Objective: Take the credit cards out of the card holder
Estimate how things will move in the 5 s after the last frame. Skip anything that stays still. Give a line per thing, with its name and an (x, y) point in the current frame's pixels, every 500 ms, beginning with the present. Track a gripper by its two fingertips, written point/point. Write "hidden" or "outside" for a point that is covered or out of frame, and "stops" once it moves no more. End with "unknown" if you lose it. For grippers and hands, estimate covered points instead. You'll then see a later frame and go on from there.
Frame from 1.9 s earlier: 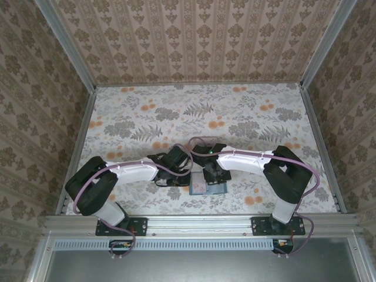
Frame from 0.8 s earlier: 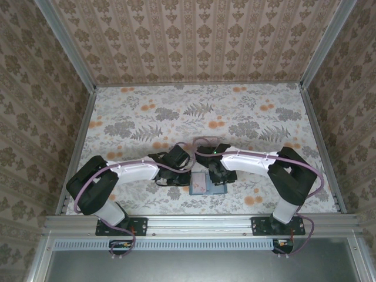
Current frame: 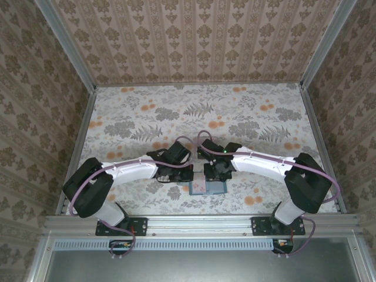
robot's right gripper: (210, 178)/(214, 178) (204, 179)/(207, 179) (202, 180)/(205, 181) (204, 180)/(208, 181) (205, 179)/(209, 180) (206, 180)/(210, 181) (205, 180)/(208, 181) (203, 180)/(206, 181) (206, 180)/(206, 180) (206, 177)/(207, 178) (202, 180)/(204, 181)

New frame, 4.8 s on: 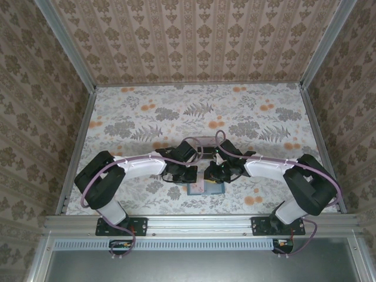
pink floral credit card: (197, 183) (197, 183) (200, 182) (203, 182) (207, 182) (207, 182) (206, 182) (206, 181) (206, 181) (208, 181) (211, 180)
robot's right gripper: (205, 179)/(207, 180) (199, 180)/(201, 181) (201, 179)/(205, 180) (202, 179)/(208, 180) (204, 178)/(211, 180) (205, 176)/(212, 177) (207, 177)/(214, 178) (206, 178)/(212, 180) (206, 176)/(209, 177) (210, 177)/(210, 177) (214, 176)/(214, 176)

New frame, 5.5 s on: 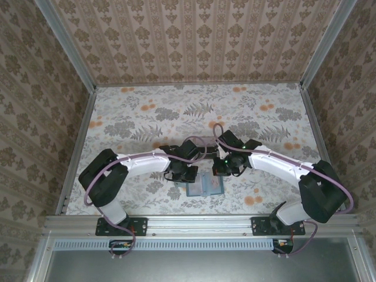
pink floral credit card: (215, 179) (217, 163) (212, 148) (207, 141) stops
robot's left gripper: (192, 181)/(192, 181) (187, 174)/(188, 174) (176, 169)/(178, 169) (173, 168)/(174, 168) (171, 168)/(172, 167) (170, 167)/(172, 167) (174, 169)/(176, 168) (181, 174)/(182, 174) (185, 180)/(185, 180) (184, 183)/(184, 183) (184, 183)/(184, 183)
robot's right gripper: (215, 173)/(215, 173) (217, 158)/(217, 158) (216, 149)/(216, 149) (209, 140)/(209, 139) (206, 138)/(206, 138) (205, 143)/(205, 140) (205, 137)/(205, 134) (208, 141)/(209, 140) (204, 155)/(206, 155) (196, 170)/(199, 170) (192, 179)/(194, 179)

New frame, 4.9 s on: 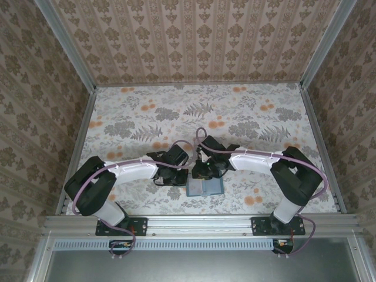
robot's right gripper: (193, 177)/(196, 178) (190, 182)/(192, 182) (191, 182)/(196, 183) (195, 181)/(203, 181) (202, 182)/(211, 180) (206, 181)/(214, 180) (208, 180)/(210, 179) (208, 179)/(210, 178) (209, 179)/(213, 178) (207, 179)/(207, 179) (212, 180)/(212, 180)

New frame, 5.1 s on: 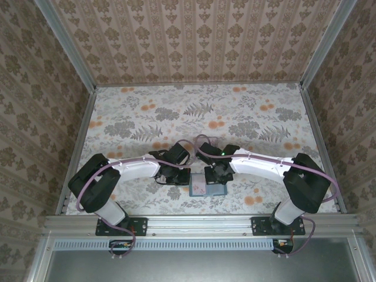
robot's right gripper: (215, 181)/(215, 181) (219, 183)/(221, 183) (223, 184)/(229, 183) (216, 181)/(220, 181) (204, 181)/(206, 181) (202, 182)/(204, 183) (200, 182)/(206, 182) (202, 181)/(207, 182) (200, 182)/(204, 183) (202, 182)/(207, 183) (203, 181)/(208, 181)

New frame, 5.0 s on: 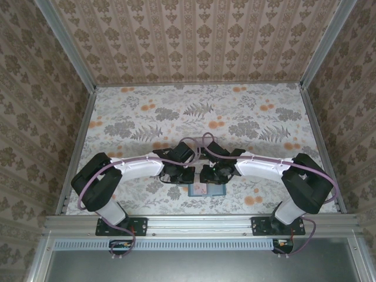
pink floral credit card: (200, 184) (200, 184) (200, 184) (200, 184) (201, 184) (209, 183) (209, 183) (208, 183) (209, 182) (215, 176) (218, 169)
robot's left gripper: (191, 182)/(191, 182) (194, 182)/(194, 182) (194, 182)/(194, 182) (194, 182)/(194, 182) (194, 182)/(194, 182) (194, 182)/(194, 182) (194, 182)/(194, 182) (194, 182)/(194, 182) (194, 182)/(194, 182) (192, 178)/(193, 178) (181, 174)/(183, 174)
robot's right gripper: (203, 181)/(208, 181) (204, 182)/(208, 183) (203, 183)/(206, 184) (204, 183)/(206, 183) (206, 182)/(206, 182) (214, 181)/(214, 181) (214, 180)/(214, 180) (207, 181)/(209, 181) (208, 180)/(209, 180) (216, 172)/(216, 172) (216, 163)/(216, 163)

